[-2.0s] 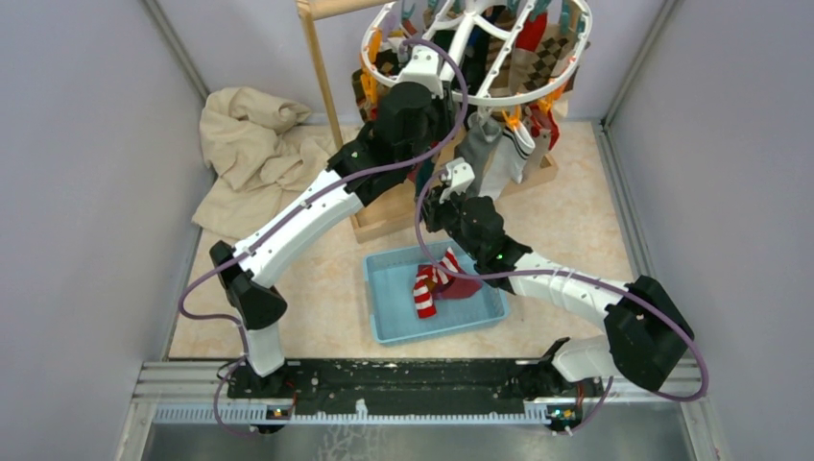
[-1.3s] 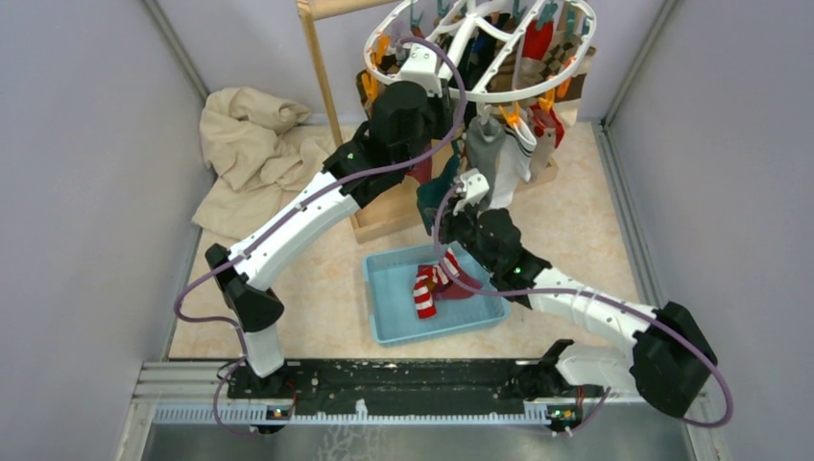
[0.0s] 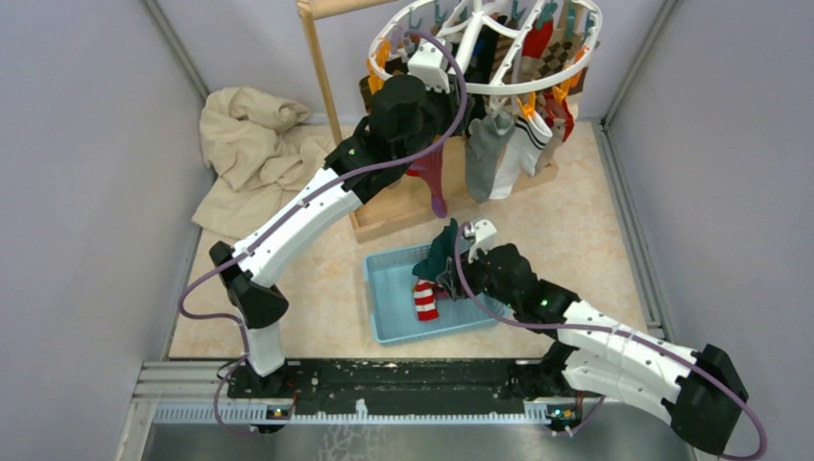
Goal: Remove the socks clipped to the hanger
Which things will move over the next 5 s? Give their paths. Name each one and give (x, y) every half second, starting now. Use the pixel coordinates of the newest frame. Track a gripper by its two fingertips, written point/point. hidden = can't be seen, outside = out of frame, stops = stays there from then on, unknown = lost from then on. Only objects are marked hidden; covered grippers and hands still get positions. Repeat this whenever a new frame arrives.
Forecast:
grey sock: (486, 155) (491, 151) (495, 144) (499, 140) stops
white sock with black stripes: (521, 154) (527, 152) (529, 148) stops
robot's left gripper: (465, 100)/(473, 101) (473, 102)/(481, 103) (475, 102)/(483, 104) (475, 104)/(483, 106) (469, 107)/(483, 111) (470, 108)/(484, 113) (469, 109)/(485, 114) (446, 119)/(474, 129) (431, 116)/(454, 123) (441, 116)/(457, 119) (435, 111)/(449, 113)
robot's right gripper: (438, 277)/(455, 267) (433, 238)/(455, 228) (432, 197)/(454, 189) (438, 174)/(452, 170) (438, 172)/(439, 172) (431, 171)/(440, 168) (433, 165)/(433, 165) (437, 171)/(437, 171) (437, 172)/(437, 172) stops

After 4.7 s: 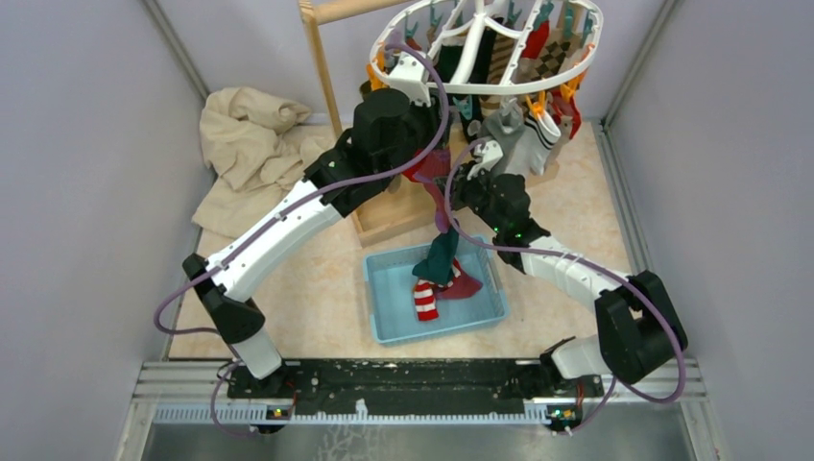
maroon sock with purple toe and orange cuff: (435, 178) (436, 178) (437, 180) (438, 183) (446, 185) (455, 192) (448, 232) (434, 270) (427, 279) (427, 285) (430, 290)
robot's right gripper: (436, 177)/(436, 176) (436, 180)/(436, 179) (436, 179)/(437, 179) (437, 185)/(437, 184) (436, 187)/(436, 186) (440, 205)/(440, 204) (444, 242)/(444, 242) (422, 285)/(422, 285) (405, 289)/(407, 286) (409, 289)/(422, 277) (418, 272)/(434, 262)

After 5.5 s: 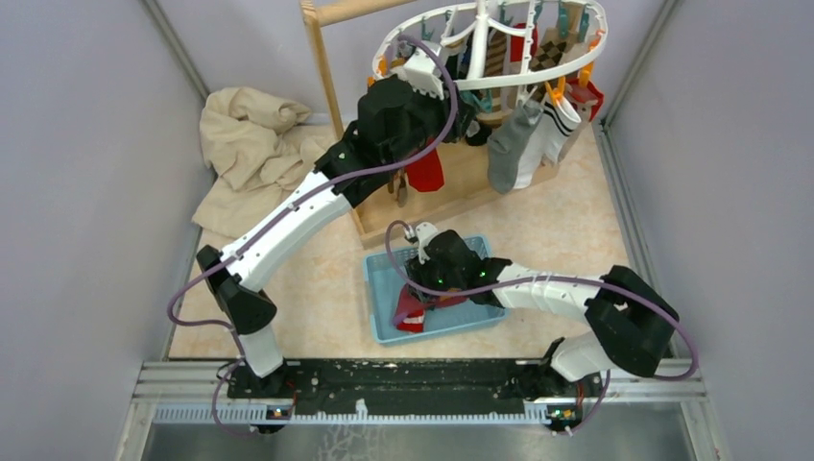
grey sock: (510, 148) (496, 151) (480, 153) (465, 152) (457, 152) (455, 153) (459, 152) (467, 153) (487, 152) (500, 152) (495, 154)
white sock with black stripes: (547, 141) (531, 149) (512, 157) (495, 161) (488, 164) (485, 164) (488, 163) (498, 162) (520, 154) (534, 148) (528, 148)
robot's left gripper: (466, 105)/(479, 109) (471, 135)/(493, 150) (422, 112)/(447, 126) (395, 108)/(421, 114) (382, 96)/(408, 101) (375, 80)/(393, 83) (386, 88)/(400, 92) (417, 98)/(431, 104) (465, 103)/(479, 113) (506, 109)/(522, 124) (457, 112)/(481, 133)
robot's right gripper: (408, 291)/(420, 282) (413, 290)/(426, 276) (420, 284)/(435, 272) (420, 283)/(435, 271) (421, 284)/(436, 272) (418, 281)/(434, 269) (416, 278)/(432, 266) (418, 277)/(434, 264) (425, 275)/(441, 263) (429, 276)/(446, 264) (431, 276)/(448, 264)

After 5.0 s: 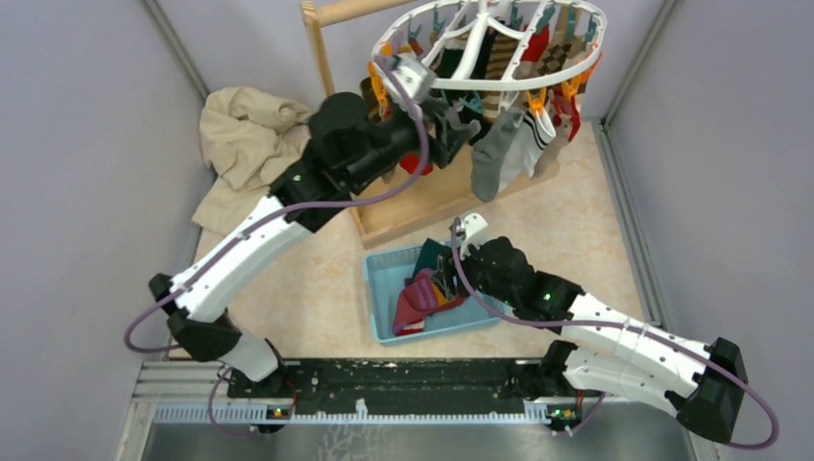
brown checkered sock: (557, 57) hidden hidden hidden (554, 64) (553, 65) (553, 63) (545, 61) (454, 128) (407, 171) (418, 168)
grey sock: (495, 154) (477, 152) (470, 154) (479, 156) (490, 156) (496, 152) (501, 147) (520, 135) (549, 123) (558, 115) (546, 112)
white sock with black stripes: (528, 148) (504, 157) (497, 160) (508, 158) (518, 155) hidden hidden hidden hidden (588, 74) (581, 63)
robot's left gripper: (448, 106)/(474, 127) (399, 53)/(433, 63) (399, 42)/(425, 50) (447, 61)/(468, 74) (449, 71)/(472, 85) (438, 70)/(462, 84) (433, 70)/(457, 85) (408, 74)/(436, 90) (400, 77)/(430, 93) stops
robot's right gripper: (430, 276)/(448, 265) (429, 277)/(446, 266) (429, 279)/(445, 268) (432, 273)/(450, 262) (446, 183)/(486, 177) (452, 134)/(493, 137) (484, 118)/(499, 120) (538, 112)/(540, 113) (570, 107)/(572, 108) (600, 108)/(608, 115) (601, 113)/(623, 129)

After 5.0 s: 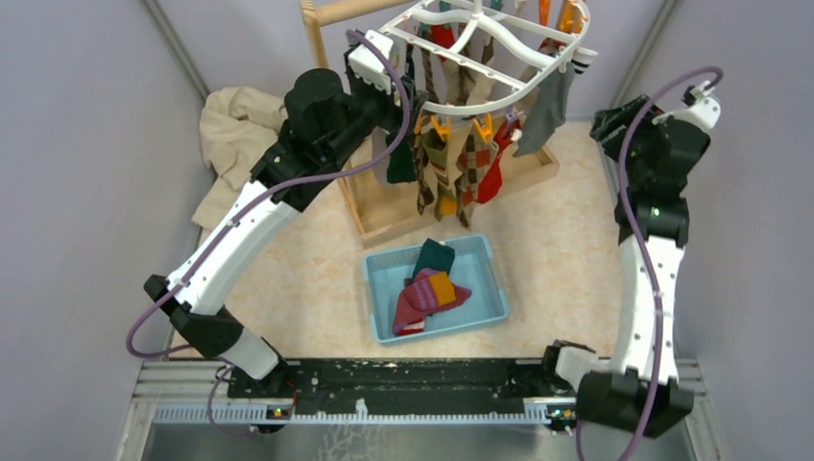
robot's left gripper: (395, 77)/(426, 93) (381, 87)/(412, 102) (385, 108)/(410, 121) (394, 118)/(419, 128) (388, 114)/(414, 123) (384, 116)/(412, 125) (392, 120)/(420, 127) (398, 113)/(427, 118) stops
robot's right gripper: (600, 113)/(621, 129) (551, 146)/(571, 154) (519, 187)/(532, 186) (468, 226)/(480, 219) (410, 270)/(423, 257) (413, 244)/(430, 233) (432, 211)/(452, 204) (419, 217)/(437, 208) (412, 215)/(432, 207) (413, 195)/(434, 190) (417, 179)/(432, 176)

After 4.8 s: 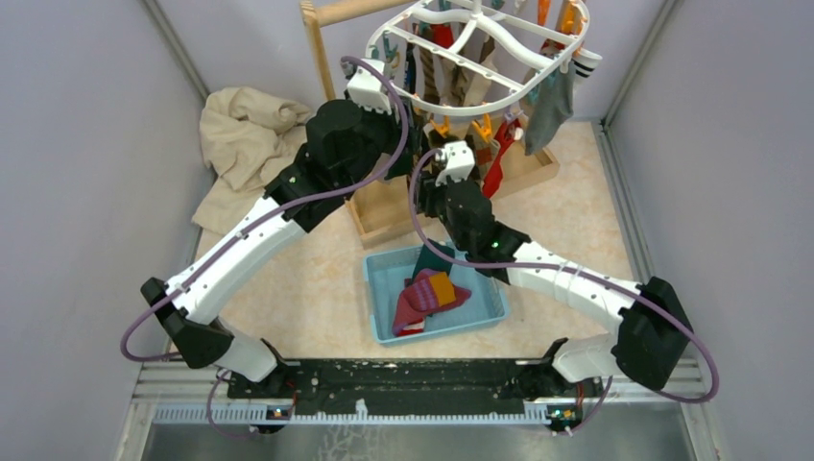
robot's right gripper: (416, 182)/(434, 178) (420, 180)/(444, 175) (419, 177)/(419, 177) (420, 180)/(420, 180) (418, 188)/(419, 188) stops

